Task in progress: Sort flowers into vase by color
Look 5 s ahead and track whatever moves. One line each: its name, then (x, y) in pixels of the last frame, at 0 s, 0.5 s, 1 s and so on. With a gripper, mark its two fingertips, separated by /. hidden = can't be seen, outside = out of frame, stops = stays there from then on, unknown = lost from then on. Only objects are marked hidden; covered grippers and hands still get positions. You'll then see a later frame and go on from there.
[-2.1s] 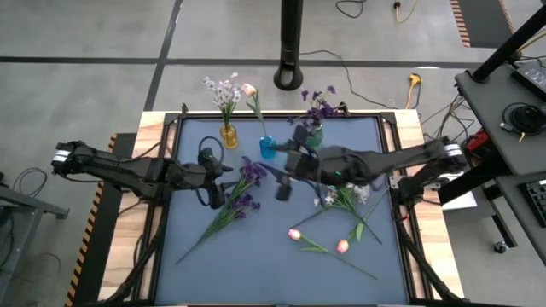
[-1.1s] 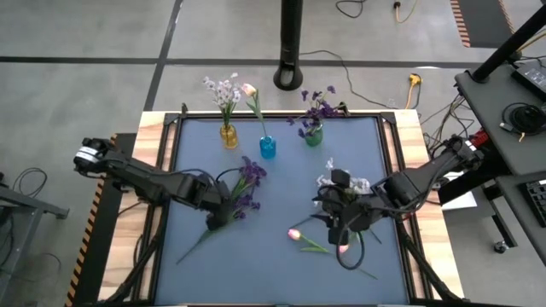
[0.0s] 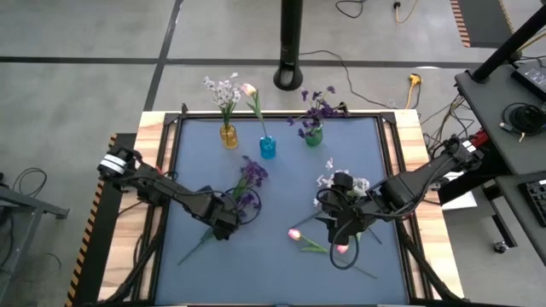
purple flower bunch: (238, 197) (244, 203) (242, 192) (261, 187) (289, 206) (305, 203) (306, 199) (321, 181) (341, 146) (351, 112) (349, 100)
robot's left gripper: (216, 209)/(221, 218) (217, 216)/(217, 216) (213, 208)/(213, 208) (235, 209)/(235, 209) (263, 213)/(263, 213) (281, 207)/(281, 207) (281, 205)/(281, 207) (272, 196)/(275, 211) (249, 176)/(254, 192) (241, 171)/(246, 186) (237, 166)/(244, 180)
robot's right gripper: (317, 218)/(318, 201) (317, 218)/(318, 201) (316, 216)/(317, 200) (308, 221)/(308, 205) (285, 221)/(286, 203) (281, 217)/(282, 201) (281, 205)/(281, 204) (287, 195)/(287, 194) (323, 140)/(323, 139) (335, 115)/(336, 115) (331, 102)/(331, 102)

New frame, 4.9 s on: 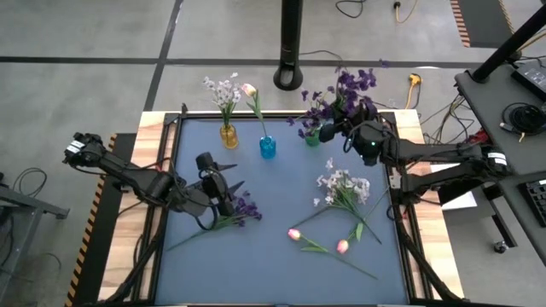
purple flower bunch: (351, 101) (343, 97) (336, 97) (331, 106) (329, 112) stops
robot's left gripper: (238, 166)/(244, 180) (237, 166)/(243, 180) (237, 166)/(243, 180) (237, 166)/(243, 180) (237, 166)/(243, 180) (238, 168)/(244, 183) (241, 183)/(244, 198) (234, 196)/(238, 209) (238, 199)/(242, 213) stops
robot's right gripper: (332, 103)/(332, 103) (326, 99)/(327, 99) (323, 101)/(324, 101) (320, 107)/(327, 104) (321, 113)/(334, 107) (324, 120)/(339, 112) (328, 133)/(343, 126) (324, 156)/(336, 147) (323, 208)/(327, 192) (315, 245)/(316, 226) (313, 258)/(314, 239)

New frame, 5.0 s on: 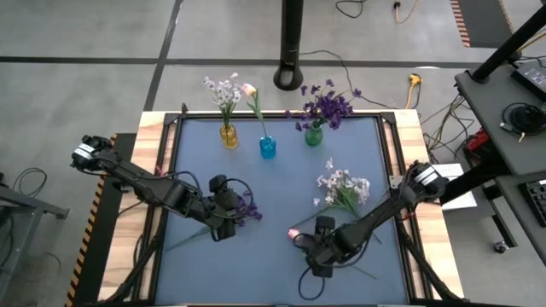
pink tulip: (323, 250) (323, 250) (323, 251) (305, 236) (274, 196) (262, 136) (258, 104) (259, 103) (259, 105) (258, 106) (256, 110)
robot's left gripper: (242, 199)/(245, 213) (242, 199)/(244, 213) (242, 199)/(244, 213) (239, 208)/(241, 223) (238, 213)/(240, 228) (231, 213)/(234, 228) (228, 211)/(231, 225) stops
robot's right gripper: (313, 258)/(314, 239) (320, 256)/(321, 248) (320, 252)/(320, 252) (303, 238)/(303, 238) (264, 198)/(264, 198) (253, 130)/(253, 130) (256, 103)/(256, 103) (257, 102)/(257, 102) (257, 105)/(257, 105) stops

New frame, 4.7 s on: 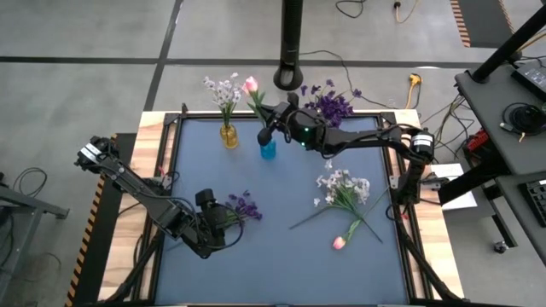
white flower bunch: (345, 197) (345, 197) (345, 197) (345, 197) (345, 197) (344, 197) (344, 198) (343, 198) (343, 197) (345, 193) (311, 200)
robot's left gripper: (228, 210)/(231, 224) (228, 210)/(231, 224) (229, 210)/(233, 223) (238, 214)/(241, 229) (252, 222)/(254, 237) (269, 220)/(271, 235) (268, 219)/(270, 234) (269, 214)/(271, 229) (269, 214)/(271, 229) (271, 222)/(271, 237) (279, 240)/(276, 253)
robot's right gripper: (257, 106)/(257, 105) (257, 109)/(262, 103) (253, 134)/(259, 122) (280, 194)/(281, 180) (316, 225)/(317, 212) (334, 230)/(339, 218) (347, 216)/(357, 204) (348, 210)/(357, 200) (345, 210)/(348, 207) (349, 204)/(350, 203) (315, 206)/(315, 205)

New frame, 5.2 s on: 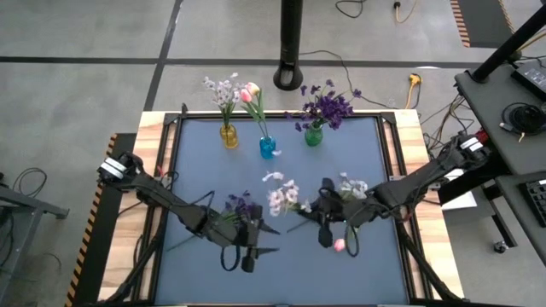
white flower bunch: (297, 203) (276, 208) (269, 211) (265, 205) (245, 177) (225, 148) (209, 114) (210, 105) (215, 104) (216, 111) (219, 114)
robot's left gripper: (281, 234)/(280, 248) (279, 212)/(283, 230) (282, 209)/(284, 219) (281, 203)/(282, 204) (274, 193)/(274, 193) (242, 145)/(242, 145) (223, 113)/(223, 113) (228, 111)/(228, 111) (227, 115)/(227, 115) (225, 118)/(228, 119) (218, 125)/(226, 131)
robot's right gripper: (298, 212)/(298, 211) (275, 212)/(275, 211) (269, 214)/(270, 213) (269, 207)/(270, 198) (289, 194)/(291, 179) (291, 194)/(292, 179) (286, 191)/(288, 177) (285, 186)/(288, 172) stops

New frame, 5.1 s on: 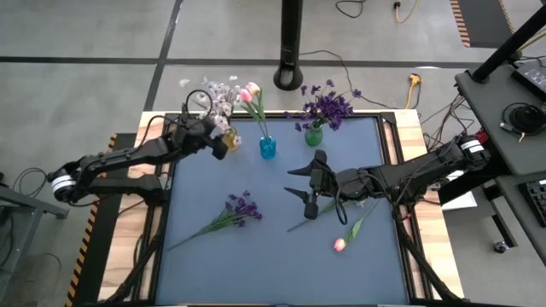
robot's left gripper: (216, 128)/(224, 134) (200, 141)/(209, 147) (201, 150)/(210, 156) (214, 185)/(219, 194) (213, 209)/(217, 220) (213, 219)/(217, 230) (210, 219)/(214, 230) (205, 218)/(210, 232) (205, 220)/(209, 235) (205, 227)/(207, 235) (206, 229)/(206, 231)
robot's right gripper: (285, 186)/(288, 173) (285, 186)/(288, 173) (295, 191)/(298, 179) (309, 207)/(310, 195) (321, 209)/(323, 199) stops

